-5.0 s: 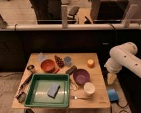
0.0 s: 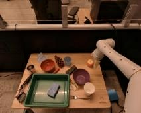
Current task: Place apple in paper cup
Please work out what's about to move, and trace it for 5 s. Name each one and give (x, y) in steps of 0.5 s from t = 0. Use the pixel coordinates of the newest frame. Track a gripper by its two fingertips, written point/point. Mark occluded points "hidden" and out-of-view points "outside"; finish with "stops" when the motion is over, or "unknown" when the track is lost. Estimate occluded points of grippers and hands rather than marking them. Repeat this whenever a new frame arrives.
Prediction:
robot's right gripper: (93, 66)/(90, 55) (93, 67)/(90, 56) (93, 68)/(90, 57) (93, 68)/(89, 57) (92, 68)/(89, 57) (92, 68)/(88, 58) stops

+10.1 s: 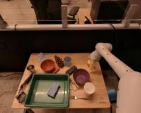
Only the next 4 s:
red-yellow apple: (90, 63) (89, 62) (88, 62) (87, 61) (85, 60) (84, 60) (83, 59) (81, 58) (80, 58)
robot's right gripper: (89, 68)/(87, 57) (90, 68)/(87, 57) (91, 68)/(88, 59) (91, 66)/(90, 63) (91, 64)/(91, 63) (89, 63)/(89, 62) (85, 59)/(85, 58) (82, 56)/(81, 56) (79, 58)/(78, 57)

